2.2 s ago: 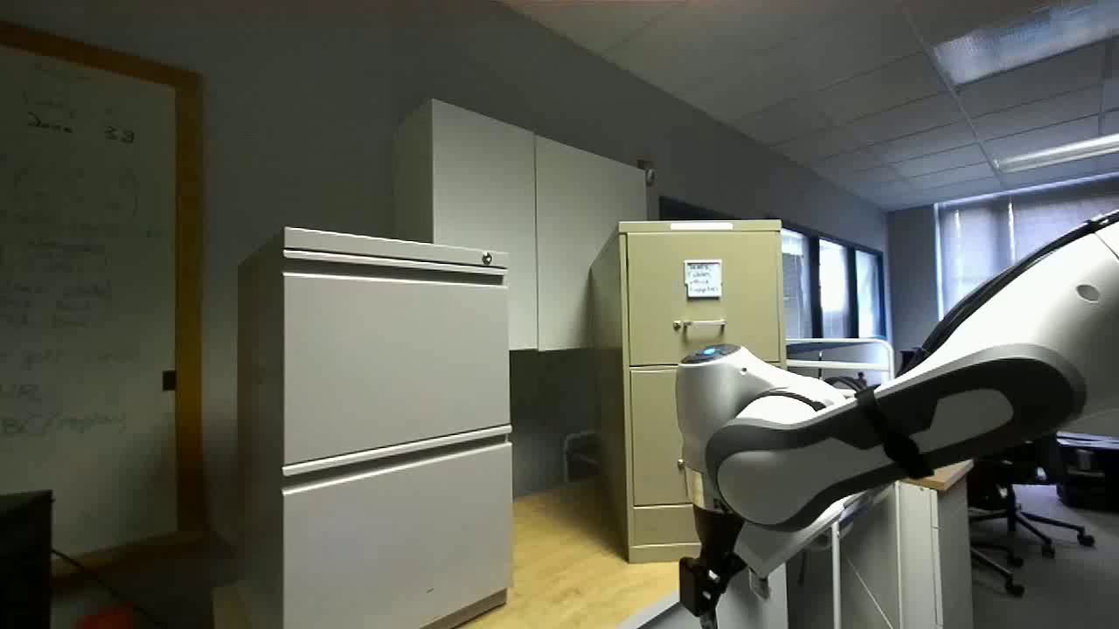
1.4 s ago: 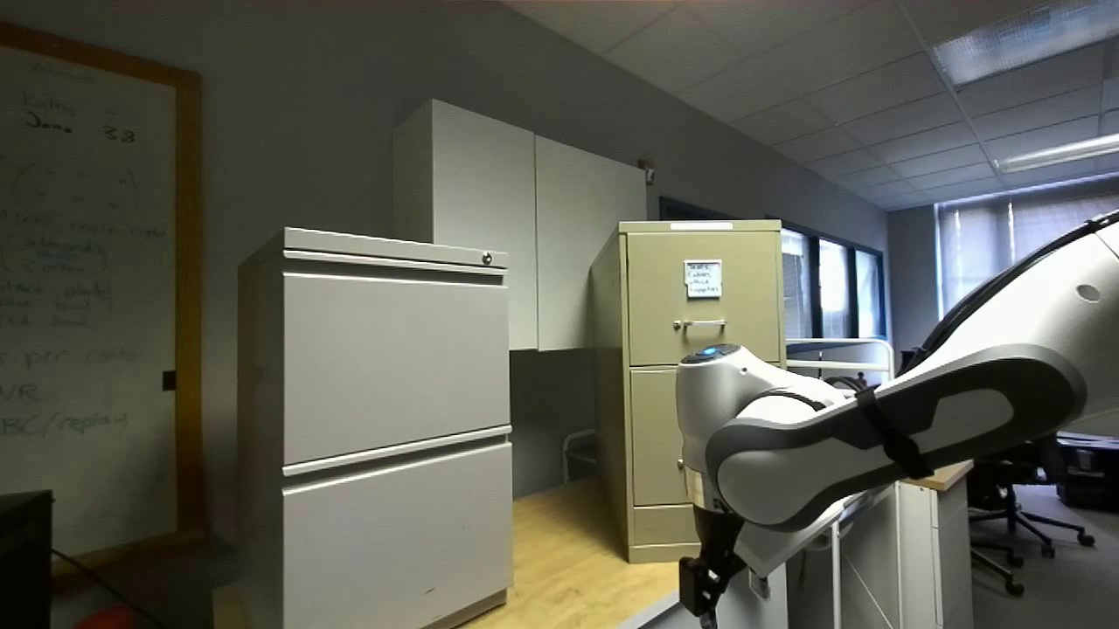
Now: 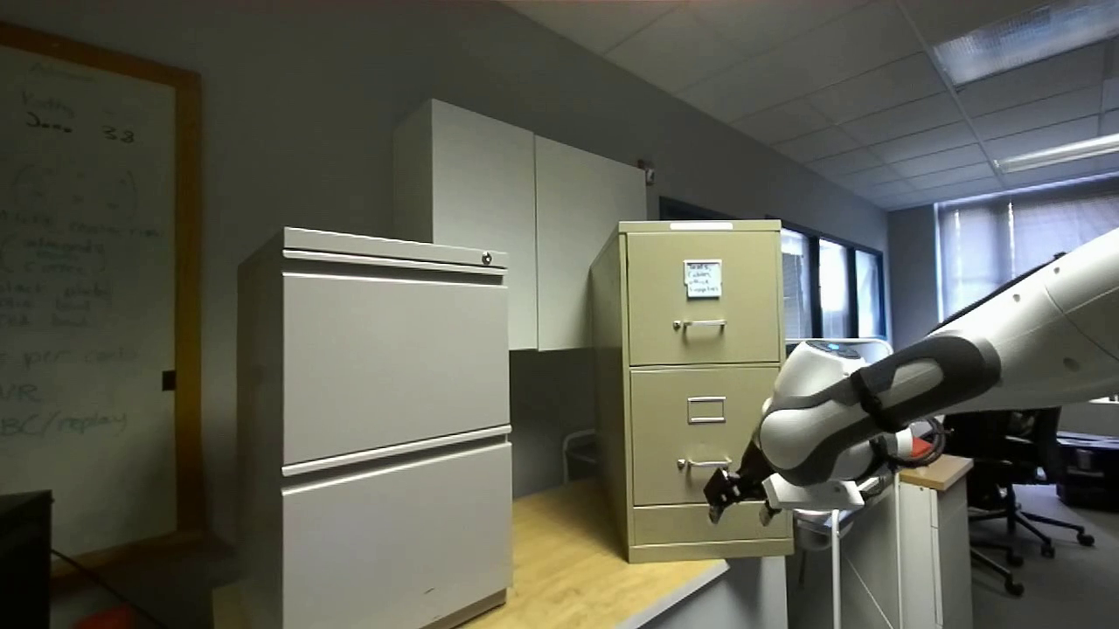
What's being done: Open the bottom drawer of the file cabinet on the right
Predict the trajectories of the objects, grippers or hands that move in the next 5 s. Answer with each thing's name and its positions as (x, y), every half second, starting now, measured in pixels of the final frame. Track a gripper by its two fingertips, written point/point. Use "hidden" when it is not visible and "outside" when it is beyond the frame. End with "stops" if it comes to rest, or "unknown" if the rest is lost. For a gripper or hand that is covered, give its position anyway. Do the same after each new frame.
gripper: (762, 522)/(715, 522) (743, 491)/(702, 475) (745, 467)/(711, 443) (752, 462)/(722, 434) (741, 481)/(713, 452) (736, 505)/(709, 474) (729, 508)/(706, 474) (725, 500)/(701, 467) (721, 498)/(694, 465) (744, 480)/(718, 446) (743, 470)/(720, 437)

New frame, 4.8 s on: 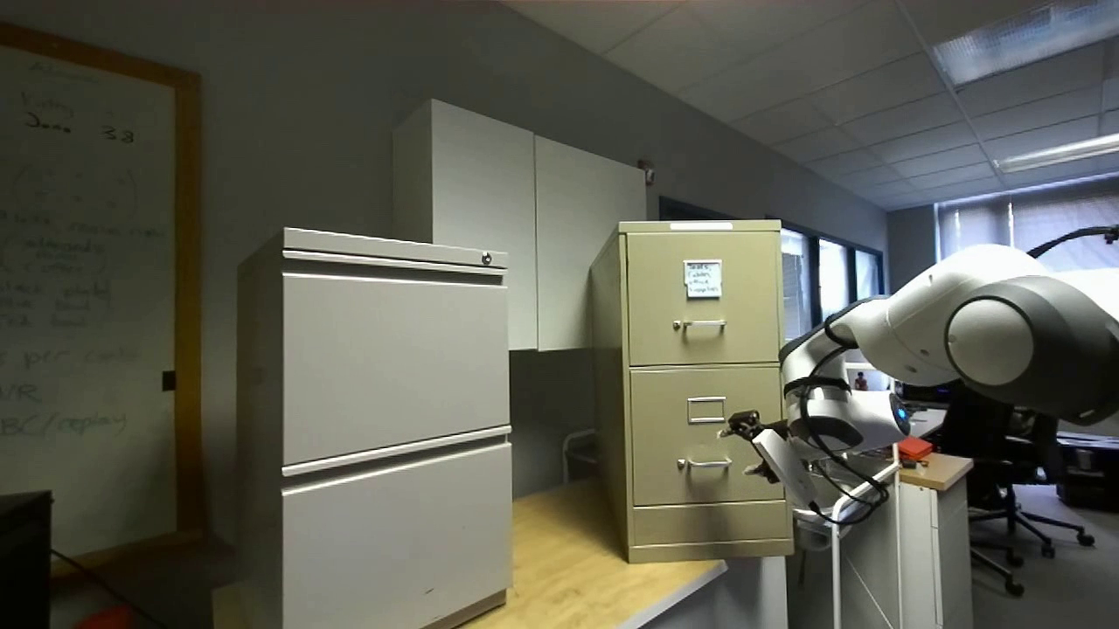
olive file cabinet drawer: (706, 435) (706, 435) (706, 435) (706, 435) (707, 436) (711, 439) (715, 442) (721, 448) (733, 459) (747, 470) (761, 482)
gripper: (747, 470)/(722, 436) (739, 475)/(716, 443) (736, 485)/(711, 454) (723, 496)/(703, 471) (716, 476)/(711, 472) (715, 475)/(712, 473) (721, 481)/(718, 479) (733, 492)/(730, 490) (748, 507)/(745, 505) (767, 526)/(763, 524) (787, 544)/(780, 540)

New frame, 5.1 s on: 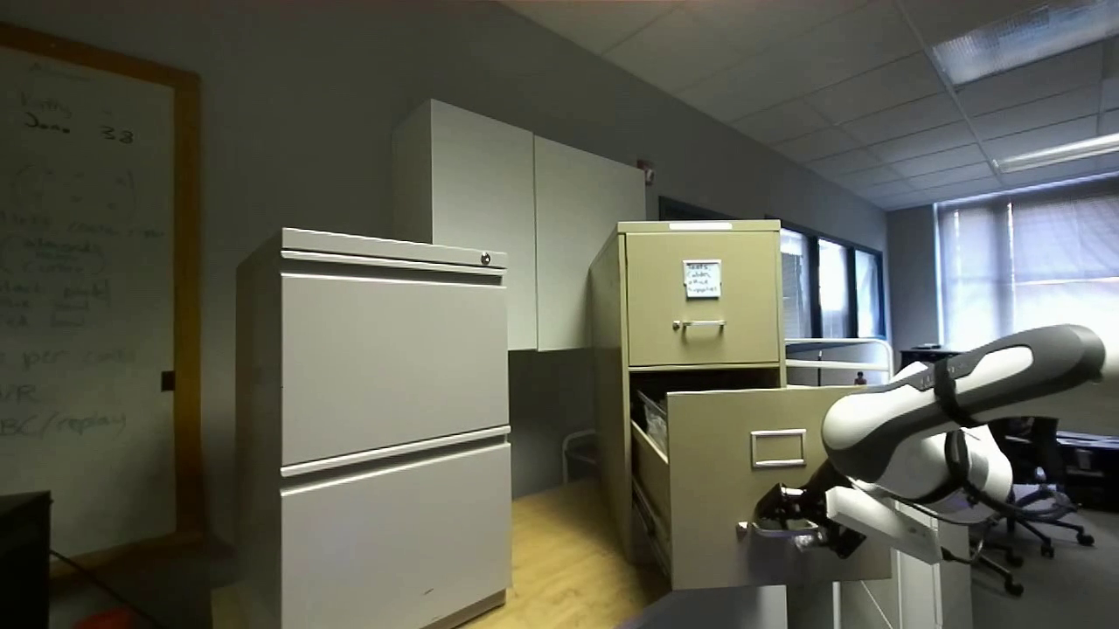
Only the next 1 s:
gripper: (794, 552)/(779, 546) (815, 565)/(767, 548) (825, 546)/(762, 527)

